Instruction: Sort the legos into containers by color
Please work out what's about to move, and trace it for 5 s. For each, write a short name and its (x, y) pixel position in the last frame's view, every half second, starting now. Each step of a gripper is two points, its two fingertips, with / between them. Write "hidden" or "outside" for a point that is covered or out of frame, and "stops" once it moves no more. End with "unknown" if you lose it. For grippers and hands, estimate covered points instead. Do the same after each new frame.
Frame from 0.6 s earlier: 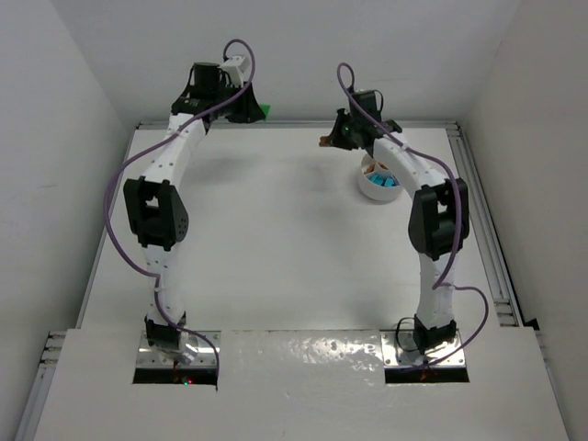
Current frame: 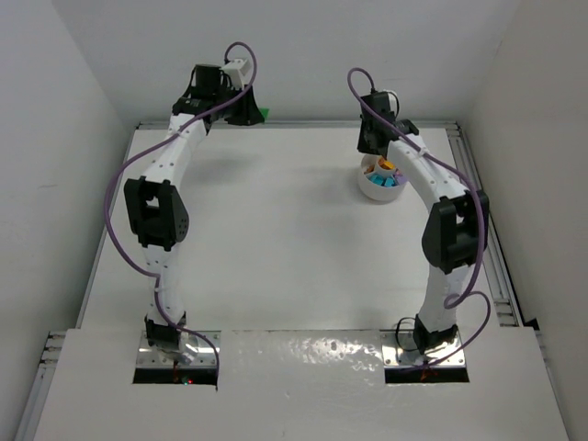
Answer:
green lego brick: (262, 115) (262, 115) (270, 119) (291, 144) (305, 145) (324, 142) (367, 139) (405, 146) (396, 146) (397, 153) (397, 156)
robot's left gripper: (255, 118)/(262, 119) (255, 118)/(262, 119) (262, 122)/(269, 124) (286, 144)/(288, 152) (299, 144)/(301, 153) (299, 142)/(301, 153) (288, 135)/(302, 166) (282, 141)/(298, 169) stops
robot's right gripper: (367, 147)/(369, 148) (366, 159)/(369, 159) (352, 146)/(371, 147) (329, 115)/(346, 119) (301, 143)/(311, 144) (303, 145)/(304, 145) (372, 134)/(374, 134) (405, 143)/(407, 143) (396, 142)/(398, 143) (394, 152)/(396, 152) (396, 155)/(398, 157)

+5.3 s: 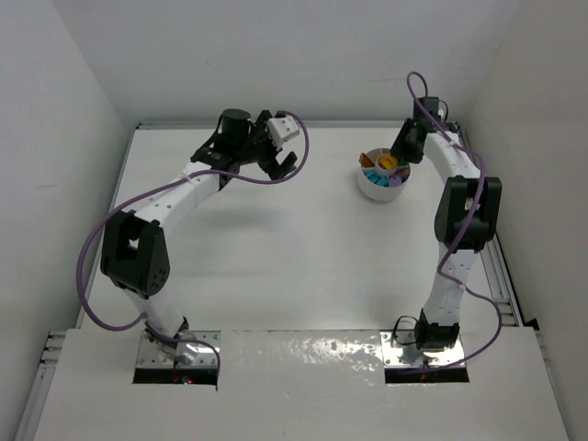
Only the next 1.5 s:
robot's left gripper: (279, 139)/(296, 167) (279, 138)/(296, 166) (251, 137)/(278, 156) (196, 148)/(227, 156)
robot's right gripper: (394, 155)/(404, 159) (394, 149)/(410, 155) (406, 132)/(436, 145) (428, 204)/(457, 224)

